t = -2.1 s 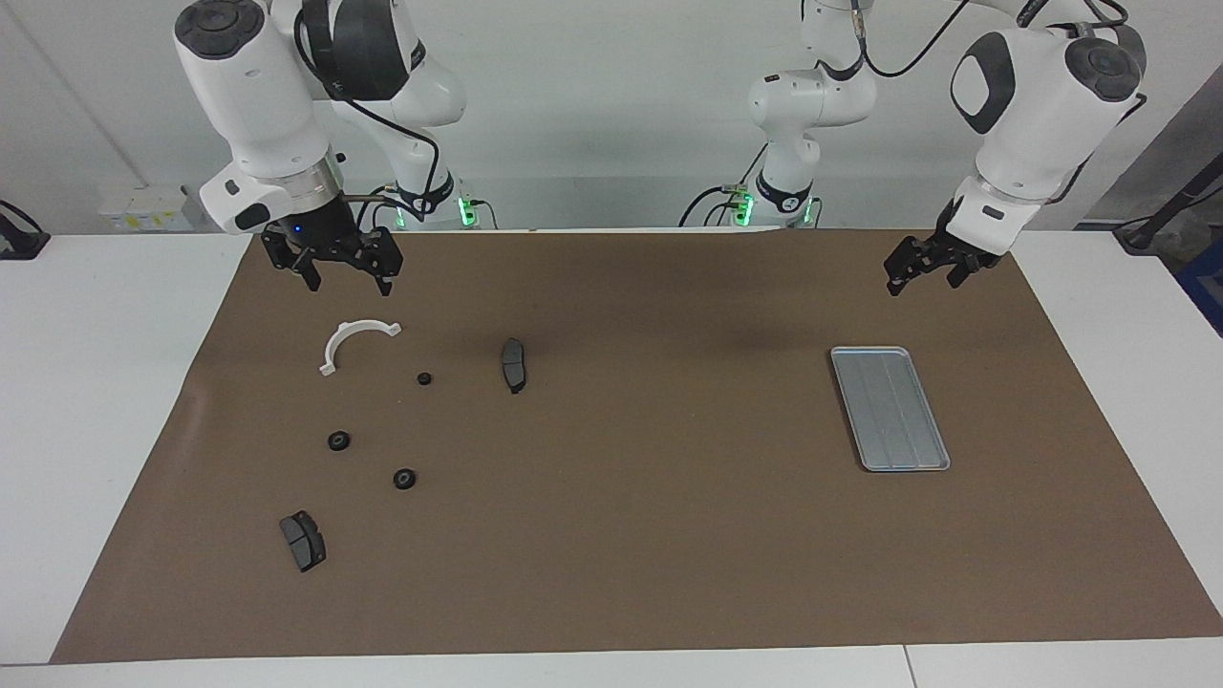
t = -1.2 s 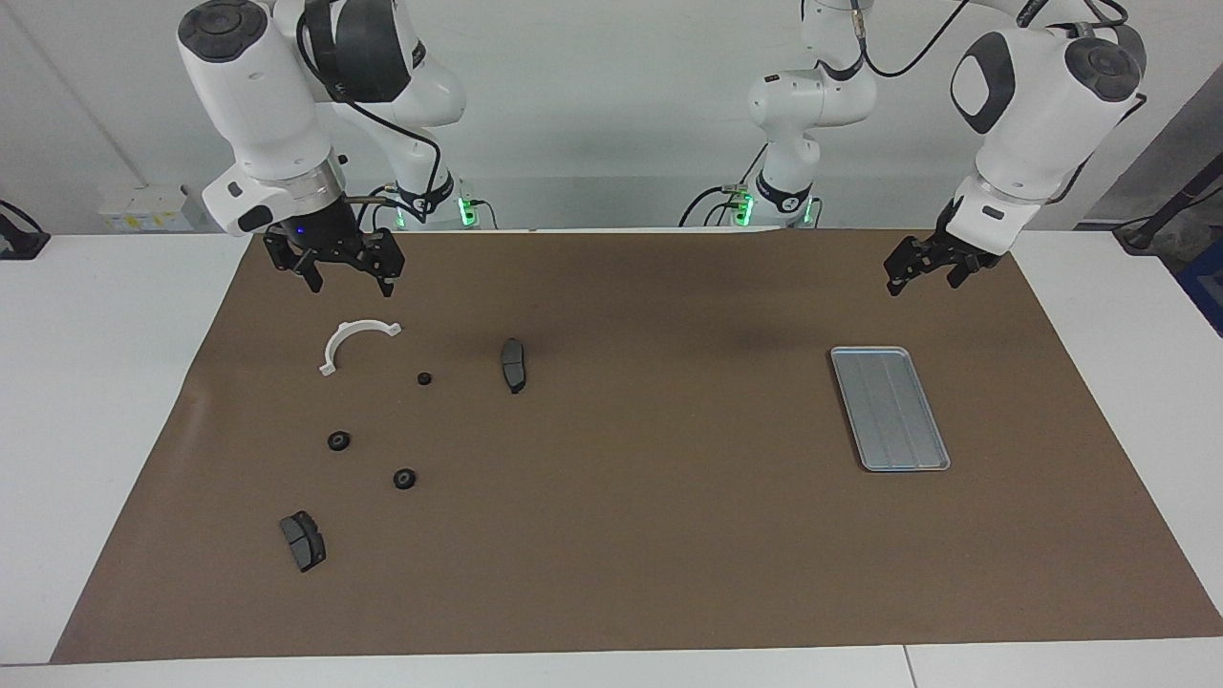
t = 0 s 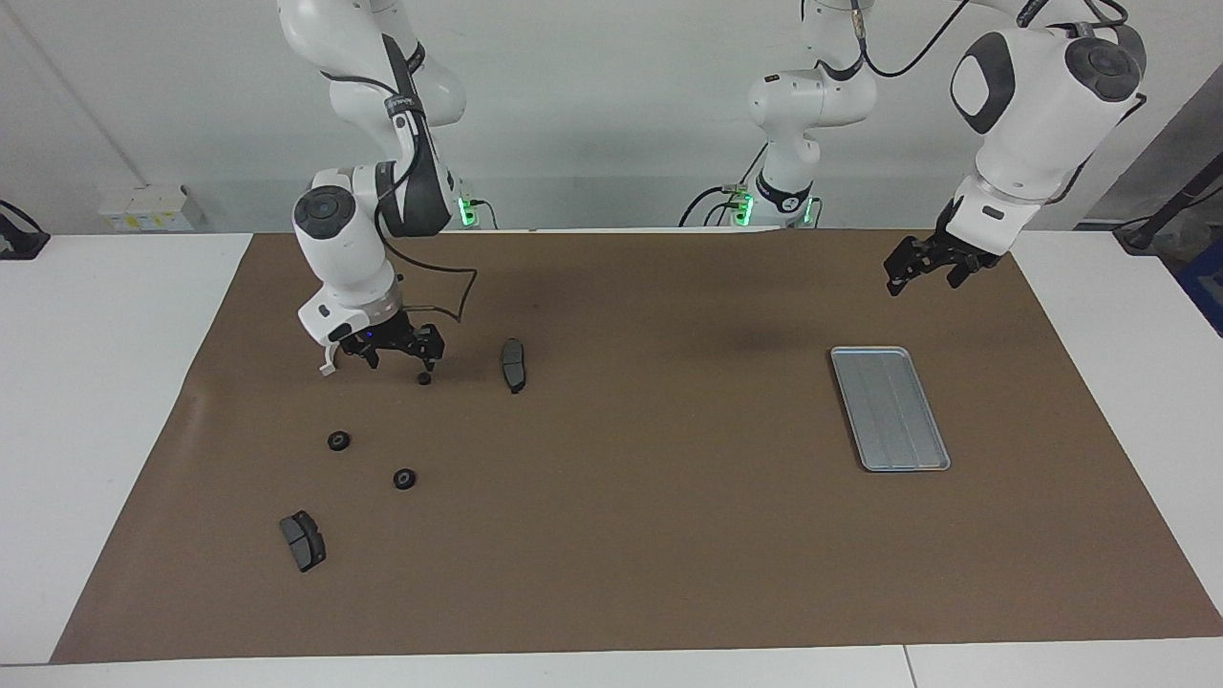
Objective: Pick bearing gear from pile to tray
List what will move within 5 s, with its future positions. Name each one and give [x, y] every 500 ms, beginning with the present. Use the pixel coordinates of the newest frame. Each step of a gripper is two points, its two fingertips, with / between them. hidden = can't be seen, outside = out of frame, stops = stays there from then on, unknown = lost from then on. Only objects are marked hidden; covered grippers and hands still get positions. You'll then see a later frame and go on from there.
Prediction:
small black bearing gear: [424, 378] [424, 378] [424, 378] [425, 380] [438, 384] [478, 385] [555, 390] [636, 396] [658, 400] stops
robot's left gripper: [899, 288]/[954, 280] [899, 288]/[954, 280] [899, 288]/[954, 280] [899, 288]/[955, 280] [899, 288]/[955, 280] [899, 288]/[955, 280] [899, 288]/[954, 281] [886, 289]/[943, 282] [844, 303]/[904, 301] [777, 350]/[833, 344] [704, 395]/[759, 391]
robot's right gripper: [376, 364]/[429, 367] [402, 382]/[442, 383] [414, 382]/[442, 383] [422, 384]/[434, 384] [438, 387]/[451, 387] [513, 390]/[526, 392] [611, 393]/[624, 396] [649, 400]/[661, 403] [651, 394]/[669, 398] [611, 405]/[659, 416] [492, 410]/[547, 419]

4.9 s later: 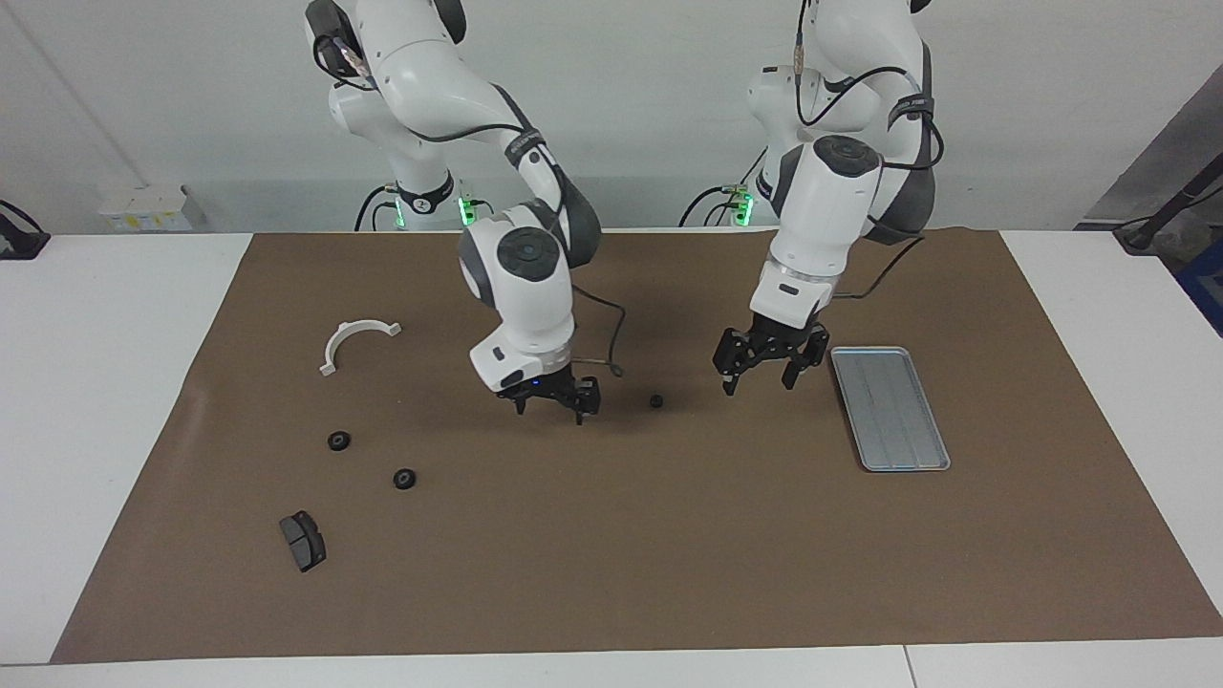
small black bearing gear: [655, 401] [655, 401] [655, 401] [655, 401] [655, 401] [655, 401] [658, 404] [676, 412] [786, 440] [918, 418] [911, 413]
black bearing gear: [338, 441] [338, 441] [338, 441] [338, 441] [338, 441] [338, 441] [361, 439] [412, 434] [516, 420] [641, 413] [646, 411]
robot's left gripper: [732, 391]/[786, 386] [635, 406]/[687, 404] [632, 402]/[682, 401] [638, 406]/[675, 406] [643, 407]/[671, 408] [647, 408]/[668, 408] [651, 408]/[664, 409] [721, 436]/[734, 434] [876, 444]/[889, 443] [921, 420]/[935, 421] [908, 416]/[925, 417]
robot's right gripper: [528, 412]/[582, 421] [420, 419]/[477, 424] [329, 451]/[385, 452] [315, 451]/[368, 450] [315, 445]/[365, 442] [326, 445]/[349, 444] [352, 442]/[372, 441] [446, 431]/[466, 432] [576, 411]/[596, 414] [630, 414]/[649, 418] [639, 409]/[657, 413]

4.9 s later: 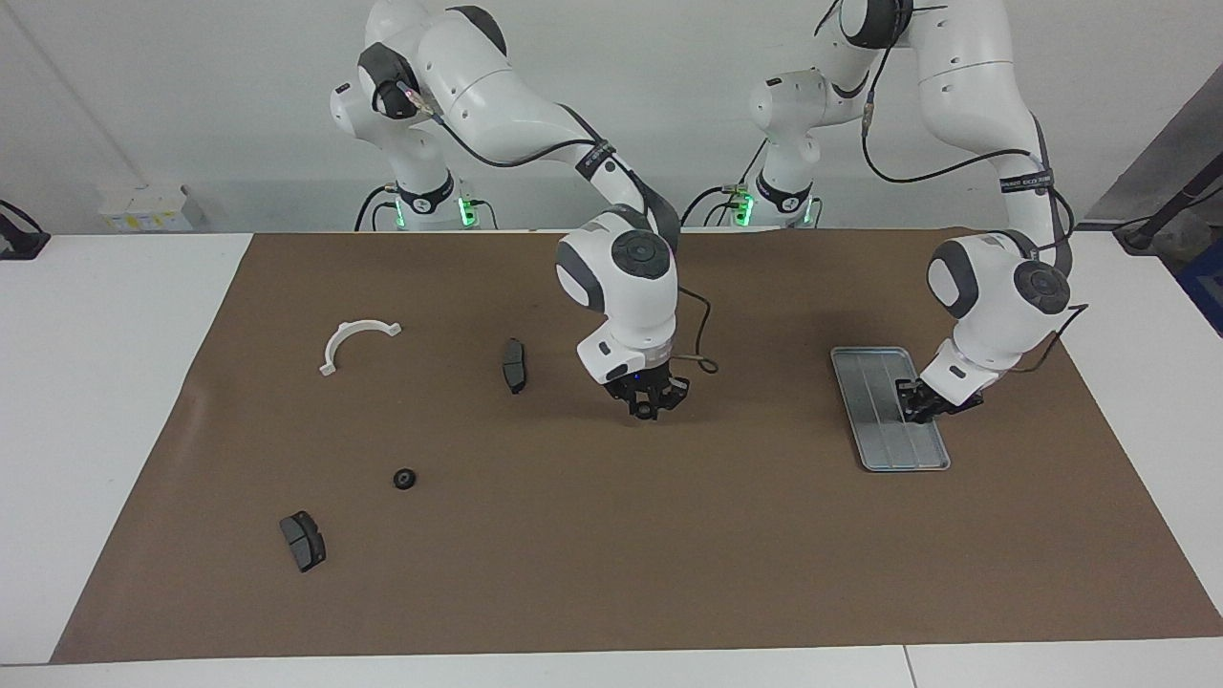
black bearing gear: [646, 411] [644, 411] [644, 411] [644, 411] [644, 411] [644, 411] [644, 411] [643, 411] [674, 419] [796, 448] [878, 440]
black bearing gear: [405, 478] [405, 478] [405, 478] [405, 478] [405, 478] [405, 478] [405, 478] [412, 479] [435, 474] [503, 459] [582, 438]
robot's left gripper: [909, 416]/[923, 417] [908, 420]/[949, 423] [807, 436]/[845, 431] [653, 411]/[692, 410] [629, 408]/[665, 411] [626, 411]/[658, 414] [628, 412]/[654, 414] [631, 413]/[651, 415] [645, 419]/[664, 420] [777, 454]/[797, 451] [885, 438]/[906, 439]
robot's right gripper: [639, 409]/[657, 413] [620, 408]/[664, 417] [550, 439]/[603, 453] [446, 470]/[503, 480] [373, 488]/[431, 493] [389, 490]/[440, 494] [394, 484]/[440, 488] [406, 483]/[427, 484] [410, 479]/[430, 481] [465, 470]/[485, 472] [578, 439]/[598, 442]

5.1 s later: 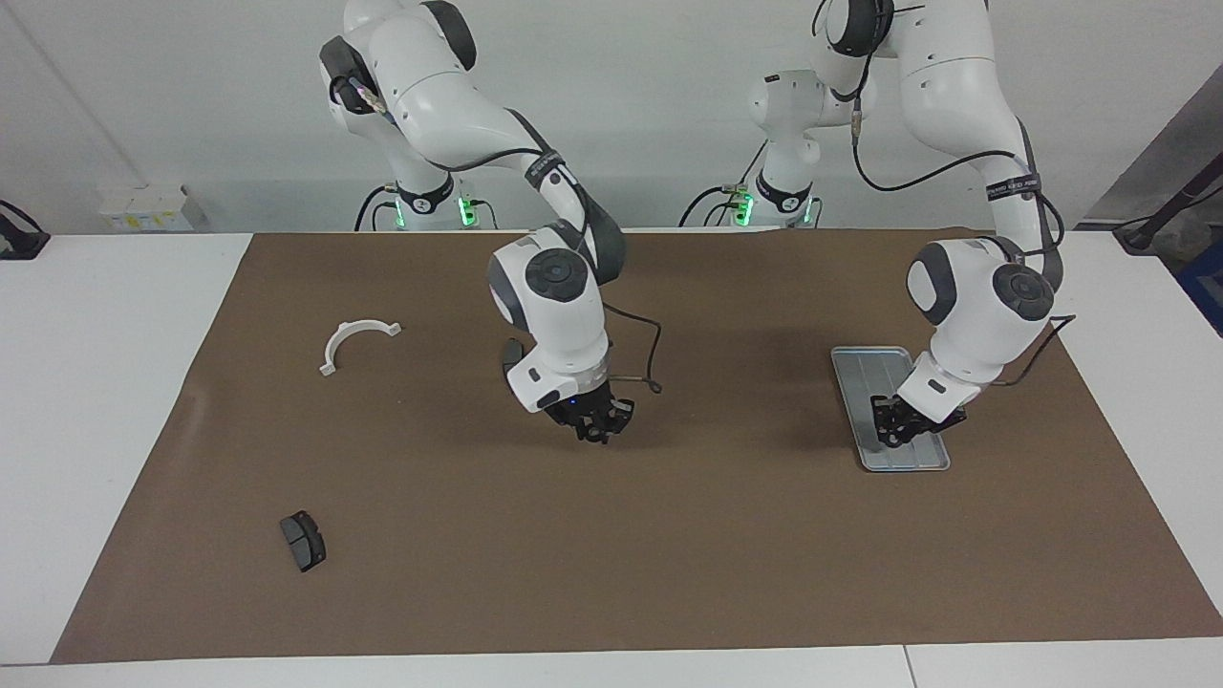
black bearing gear: [596, 434] [638, 415] [638, 417] [636, 419] [636, 419] [636, 419] [636, 419] [635, 419] [633, 419] [671, 428] [766, 451]
robot's left gripper: [890, 435]/[910, 436] [884, 437]/[907, 439] [864, 444]/[901, 445] [762, 455]/[797, 451] [651, 426]/[688, 428] [628, 423]/[660, 426] [616, 417]/[647, 421] [618, 416]/[644, 420] [623, 417]/[642, 420] [636, 423]/[655, 425] [771, 454]/[790, 453]
robot's right gripper: [589, 435]/[609, 438] [629, 417]/[648, 421] [629, 419]/[648, 423] [581, 424]/[635, 434] [476, 415]/[534, 423] [378, 390]/[442, 397] [322, 327]/[391, 333] [279, 317]/[350, 319] [278, 310]/[351, 312] [267, 274]/[338, 278] [278, 266]/[347, 269]

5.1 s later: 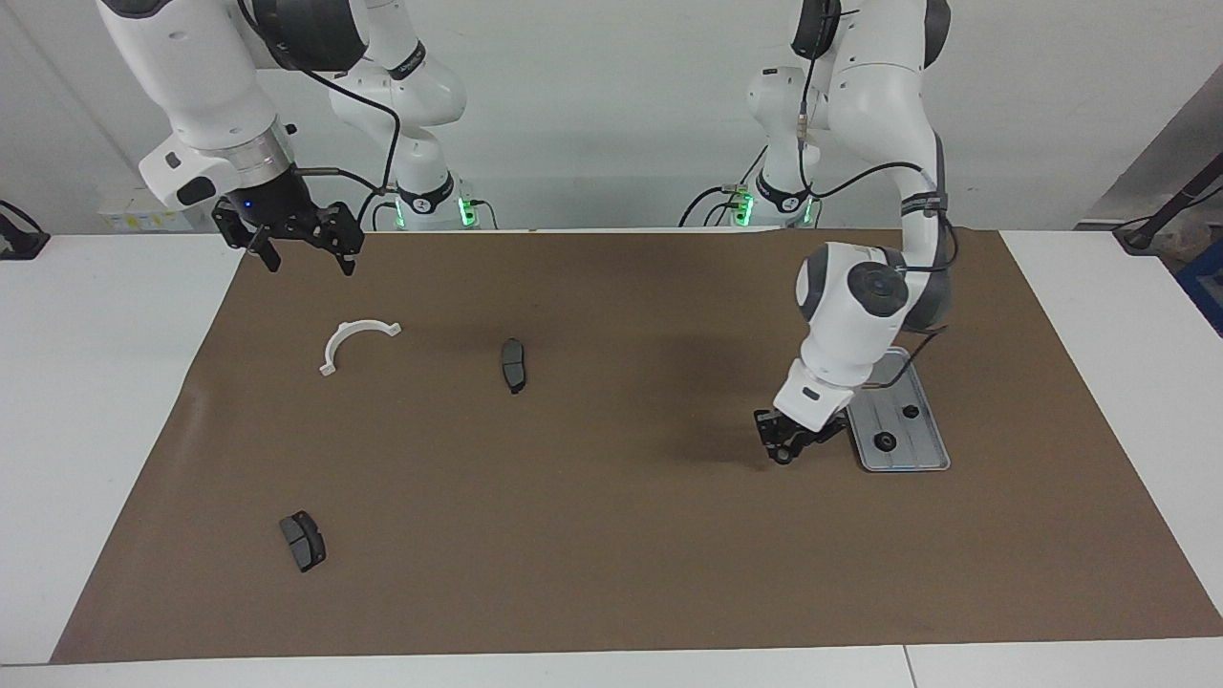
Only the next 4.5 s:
black bearing gear: [782, 455] [860, 424] [873, 383] stops
robot's left gripper: [794, 450]/[814, 450] [888, 395]/[908, 400] [870, 378]/[889, 384] [876, 374]/[930, 387] [891, 323]/[949, 327] [905, 263]/[968, 268] [863, 264]/[927, 269] [871, 265]/[934, 269] [895, 275]/[959, 276] [899, 280]/[964, 279]

